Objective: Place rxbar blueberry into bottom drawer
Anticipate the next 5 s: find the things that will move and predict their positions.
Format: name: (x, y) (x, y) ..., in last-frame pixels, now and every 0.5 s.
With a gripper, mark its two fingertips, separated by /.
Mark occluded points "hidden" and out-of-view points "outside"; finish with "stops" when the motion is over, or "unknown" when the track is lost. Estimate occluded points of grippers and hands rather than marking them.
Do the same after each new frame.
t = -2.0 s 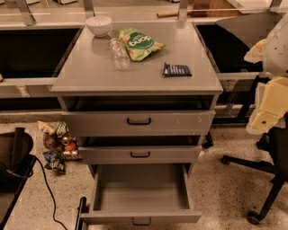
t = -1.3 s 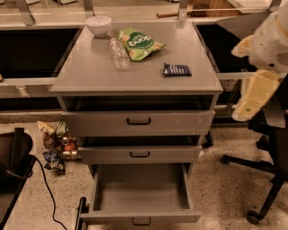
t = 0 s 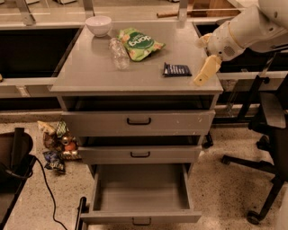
dark blue rxbar snack bar: (177, 70) (177, 70) (177, 70) (177, 70) (177, 70) (177, 70) (177, 70) (177, 67) (174, 63) (170, 63) (165, 69)
robot gripper with yellow fingers: (195, 84)/(197, 44) (190, 82)/(199, 42) (186, 78)/(200, 41) (180, 77)/(196, 46) (175, 79)/(188, 52) (170, 79)/(180, 58) (169, 76)/(176, 61) (169, 70)/(173, 59) (166, 66)/(170, 55) (161, 65)/(166, 53) (155, 71)/(161, 57)

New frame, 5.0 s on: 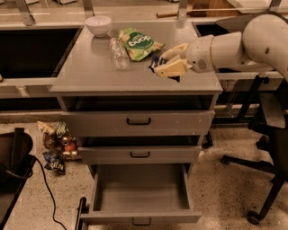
dark blue rxbar snack bar: (165, 69) (159, 86) (162, 100) (169, 114) (176, 127) (179, 142) (176, 146) (168, 164) (162, 175) (158, 181) (158, 182)
robot gripper with yellow fingers: (155, 71)/(161, 57) (149, 89)/(155, 75) (151, 103)/(157, 90) (157, 116)/(164, 103) (164, 128)/(171, 116) (168, 143)/(175, 133) (166, 146)/(173, 137) (159, 164)/(166, 155) (154, 175)/(161, 166) (151, 180)/(158, 172) (150, 181)/(158, 173)

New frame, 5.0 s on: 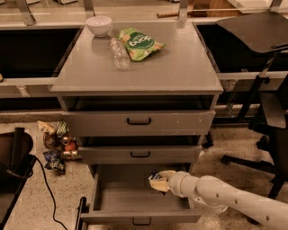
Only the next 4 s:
dark blue rxbar snack bar: (158, 182) (159, 184) (159, 185) (157, 186) (156, 187) (155, 189) (155, 189) (154, 190) (150, 193)
robot gripper with yellow fingers: (150, 181)/(158, 173) (152, 185)/(159, 175) (151, 186)/(158, 177) (150, 187)/(156, 178) (149, 188)/(155, 180) (149, 190)/(155, 182) (148, 190)/(154, 182) (149, 191)/(156, 182) (150, 194)/(160, 181)

